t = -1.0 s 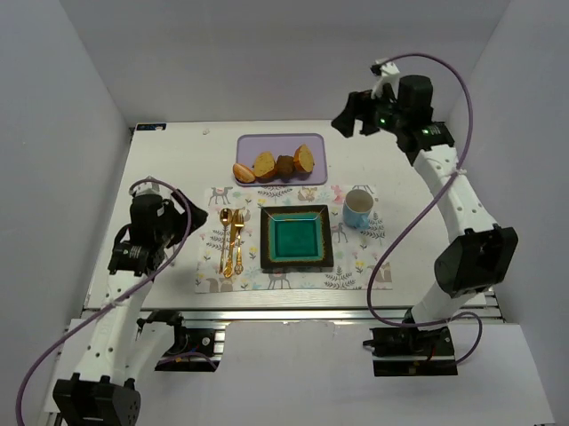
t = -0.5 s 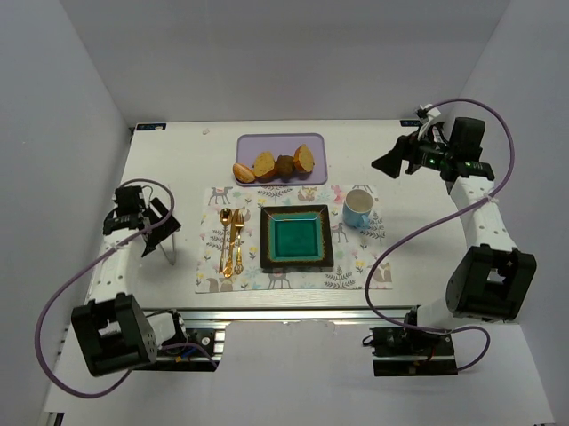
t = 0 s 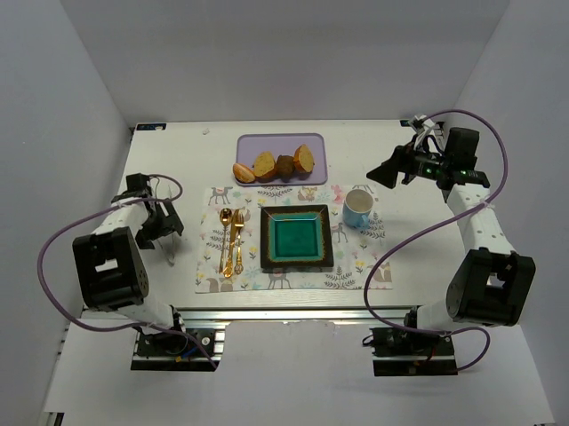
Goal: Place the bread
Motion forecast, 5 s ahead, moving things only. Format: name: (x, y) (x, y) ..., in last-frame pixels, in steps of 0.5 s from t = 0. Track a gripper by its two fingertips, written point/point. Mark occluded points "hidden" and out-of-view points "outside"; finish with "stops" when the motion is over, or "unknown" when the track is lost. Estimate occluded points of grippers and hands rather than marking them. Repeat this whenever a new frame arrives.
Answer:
yellow bread slice: (265, 166) (265, 166) (265, 166) (265, 166) (265, 166) (265, 166) (265, 166) (264, 164) (266, 157) (286, 180) (306, 232)
metal tongs: (165, 232) (165, 230) (169, 202) (217, 169) (252, 170) (253, 168) (255, 167) (256, 165) (257, 163) (261, 197) (281, 240)
robot's left gripper: (155, 246)/(178, 235) (158, 239)/(175, 234) (171, 221)/(174, 219) (215, 178)/(223, 175) (242, 178)/(254, 177) (242, 176)/(255, 178) (246, 178)/(259, 180) (251, 180)/(259, 181) (254, 168)/(259, 169) (258, 216)/(263, 218) (277, 251)/(283, 254)

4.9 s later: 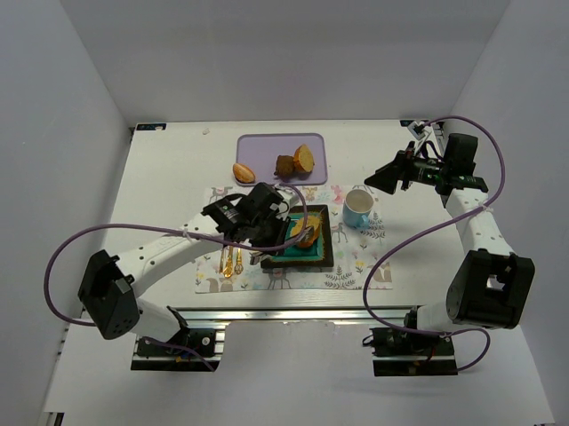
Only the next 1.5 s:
metal tongs: (282, 241) (278, 232) (194, 228) (167, 230)
robot's left gripper: (277, 250)/(282, 252) (269, 242)/(277, 246) (178, 226)/(183, 224) (157, 248)/(173, 243)

